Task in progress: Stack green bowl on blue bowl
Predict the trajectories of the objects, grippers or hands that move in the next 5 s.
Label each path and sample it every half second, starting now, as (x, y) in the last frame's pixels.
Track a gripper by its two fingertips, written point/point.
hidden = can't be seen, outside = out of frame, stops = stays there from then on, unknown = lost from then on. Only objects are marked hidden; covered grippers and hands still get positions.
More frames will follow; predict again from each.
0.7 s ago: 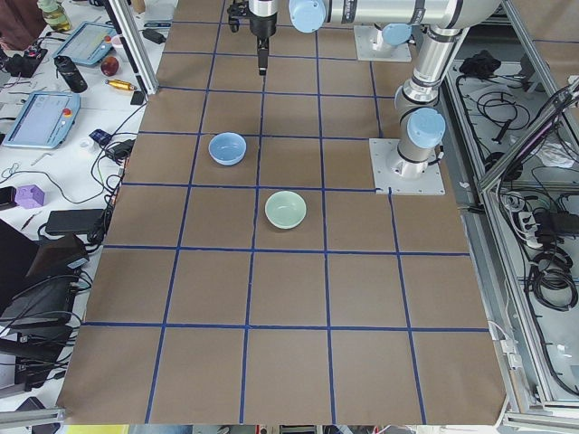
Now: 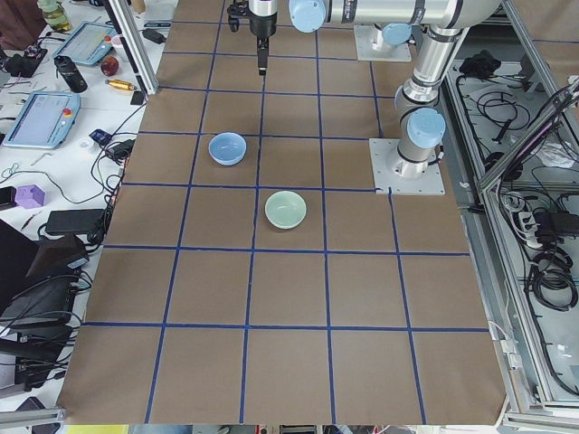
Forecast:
green bowl: (285, 210) (285, 210) (285, 210) (285, 210) (285, 210) (285, 210) (285, 210) (285, 210) (286, 209) (287, 208) (277, 188)
black robot gripper: (262, 75)/(263, 66) (262, 75)/(263, 66) (259, 91)/(260, 81) (259, 134)/(260, 122) (266, 189)/(266, 174) (277, 221)/(278, 205) (284, 239)/(285, 221) (288, 242)/(289, 225) (287, 238)/(287, 225) (285, 233)/(285, 225) (273, 210)/(273, 204)

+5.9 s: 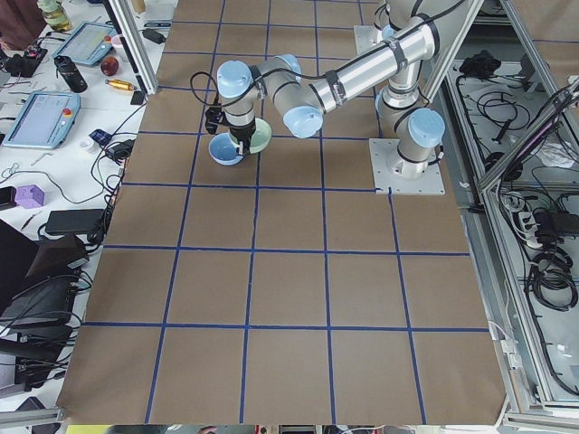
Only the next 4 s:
green bowl: (251, 136) (231, 127) (228, 133) (227, 141) (227, 143) stops
black robot gripper: (243, 155)/(244, 149) (224, 146)/(225, 140) (221, 151)/(222, 146) (220, 159)/(221, 153) (222, 149)/(223, 140) (225, 138)/(225, 128) (231, 124)/(231, 113) (248, 99)/(249, 89) (265, 74)/(266, 65)

